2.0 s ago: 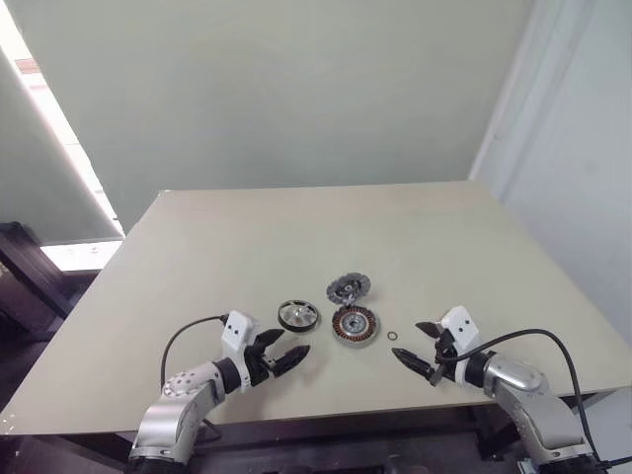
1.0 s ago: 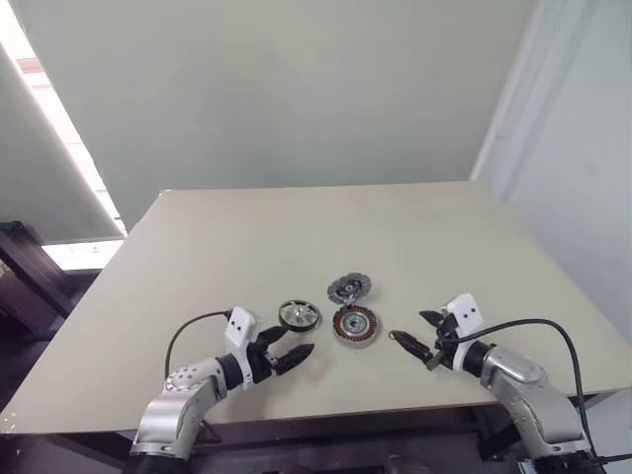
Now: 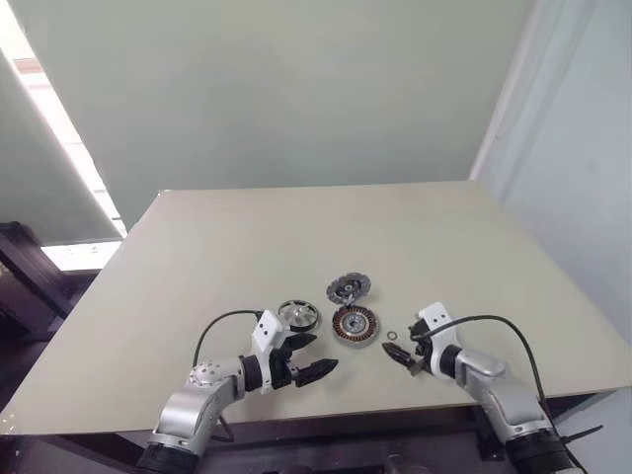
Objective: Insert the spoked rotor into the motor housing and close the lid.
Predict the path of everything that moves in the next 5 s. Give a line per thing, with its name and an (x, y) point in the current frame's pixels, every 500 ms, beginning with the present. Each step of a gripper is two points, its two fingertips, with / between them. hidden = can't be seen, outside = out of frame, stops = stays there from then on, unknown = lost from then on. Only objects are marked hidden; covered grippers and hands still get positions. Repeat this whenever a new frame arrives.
small black ring washer: (392, 336) (392, 336) (391, 336) (376, 329) (361, 323) (354, 321) stops
left gripper: (317, 337)/(338, 361) (317, 336)/(339, 360) (319, 335)/(341, 359) (315, 329)/(337, 354) (311, 324)/(333, 349) stops
right gripper: (408, 327)/(382, 344) (404, 329)/(378, 343) (393, 334)/(387, 339) (379, 327)/(374, 331) (364, 320)/(360, 324) (356, 318)/(352, 322) stops

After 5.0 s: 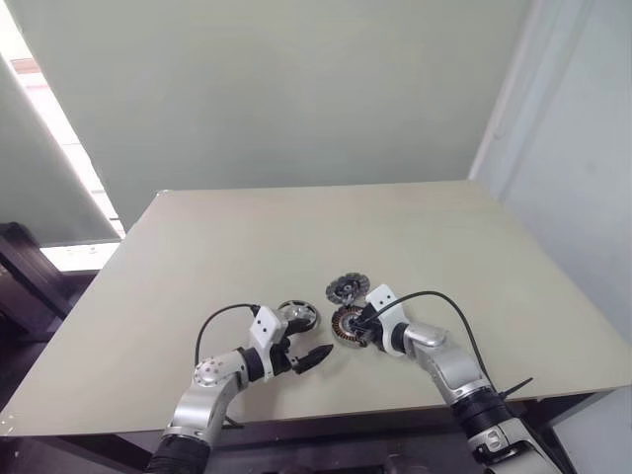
left gripper: (310, 320)/(333, 346) (310, 321)/(333, 346) (311, 321)/(334, 346) (311, 323)/(334, 348) (311, 324)/(333, 349) (299, 326)/(325, 345) (278, 330)/(305, 338) (278, 331)/(305, 337) (281, 331)/(307, 329) (296, 313)/(308, 307) (304, 317)/(310, 309)
right gripper: (354, 320)/(351, 324) (354, 319)/(350, 323) (354, 318)/(349, 322) (355, 318)/(350, 322) (355, 319)/(351, 323) (361, 312)/(347, 325) (364, 316)/(357, 322) (371, 318)/(344, 344) (363, 315)/(357, 321) (366, 314)/(359, 320) (371, 315)/(365, 321)

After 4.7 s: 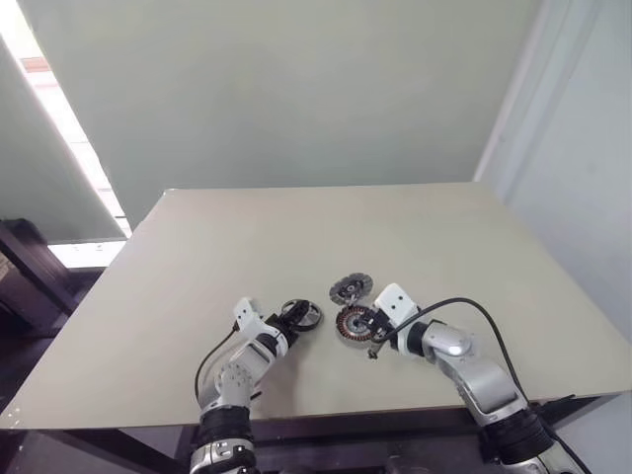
spoked rotor: (301, 315) (308, 325) (314, 335) (344, 328) (355, 317) (359, 317) (359, 319) (361, 320) stops
left gripper: (301, 310)/(308, 302) (305, 322)/(311, 314) (309, 334)/(314, 326) (337, 326)/(342, 318) (348, 315)/(354, 308) (353, 315)/(358, 306) (351, 313)/(359, 297) (348, 307)/(358, 289) (333, 298)/(342, 286) (328, 302)/(336, 294) (348, 312)/(355, 305)
right gripper: (366, 314)/(359, 320) (375, 316)/(368, 321) (383, 318)/(377, 323) (388, 321)/(382, 325) (389, 321)/(383, 325) (389, 321)/(383, 325) (389, 320)/(383, 324) (389, 319)/(383, 323) (384, 318)/(378, 322) stops

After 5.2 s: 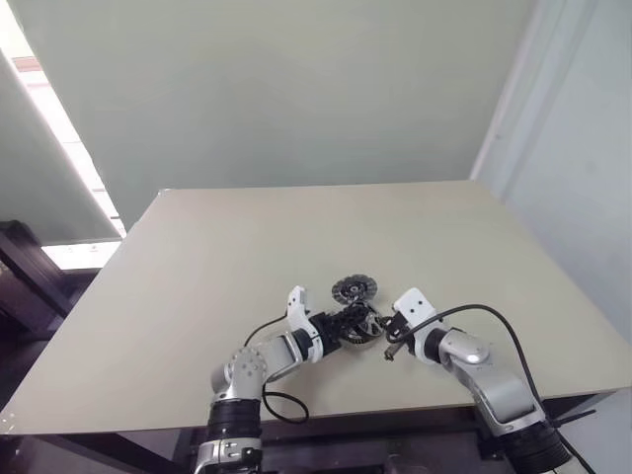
spoked rotor: (366, 320) (364, 317) (362, 315) (359, 318) (359, 327) (349, 323) (351, 320) (351, 322) stops
left gripper: (360, 316)/(367, 308) (357, 316)/(363, 309) (354, 317)/(358, 310) (348, 318)/(353, 311) (350, 331)/(355, 324) (339, 327)/(344, 319) (342, 323)/(347, 316) (341, 322)/(348, 312) (337, 322)/(348, 306) (320, 304)/(333, 299) (340, 319)/(347, 322)

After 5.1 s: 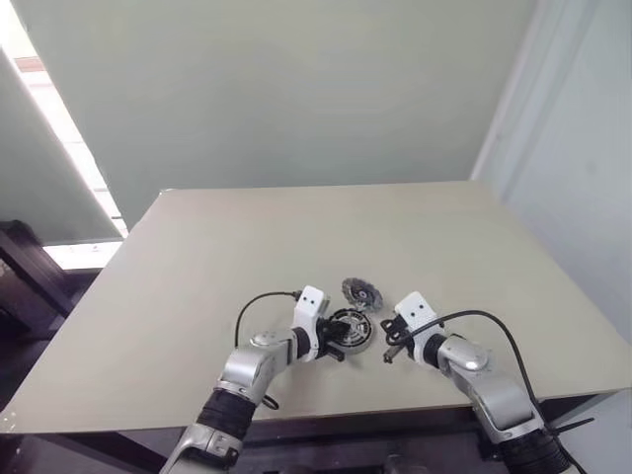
round grey motor lid: (362, 294) (362, 294) (362, 294) (362, 294) (362, 294) (362, 294) (362, 294) (366, 297) (372, 301) (372, 308) (371, 314)
left gripper: (346, 324)/(351, 328) (342, 312)/(351, 315) (313, 307)/(333, 312) (319, 309)/(333, 314) (316, 312)/(323, 315) (309, 312)/(315, 315) (308, 313)/(313, 315) (308, 313)/(313, 315) (309, 313)/(314, 315) (305, 312)/(310, 315) (299, 311)/(304, 314)
right gripper: (385, 319)/(379, 323) (384, 317)/(378, 321) (383, 319)/(377, 323) (376, 327)/(368, 333) (376, 333)/(351, 358) (383, 328)/(352, 373) (384, 328)/(351, 379) (379, 325)/(353, 372) (371, 319)/(357, 358) (359, 322)/(342, 357) (348, 325)/(328, 357)

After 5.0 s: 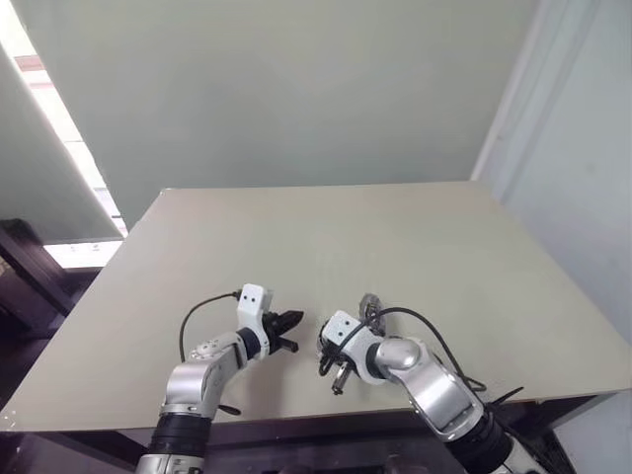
round grey motor lid: (371, 314) (368, 316) (364, 317) (363, 317) (357, 321) (340, 333) (341, 331) (341, 332) (339, 336) (338, 339) (338, 342)
left gripper: (299, 311)/(304, 314) (295, 314)/(300, 316) (297, 314)/(302, 316) (289, 332)/(294, 334) (291, 338)/(295, 340) (293, 333)/(298, 336) (298, 336)/(303, 338) (298, 337)/(303, 340) stops
right gripper: (348, 325)/(328, 357) (344, 326)/(322, 355) (337, 326)/(319, 351) (364, 276)/(342, 293) (376, 303)/(363, 323) (348, 317)/(330, 341) (350, 312)/(330, 341) (348, 313)/(329, 343) (343, 318)/(327, 348) stops

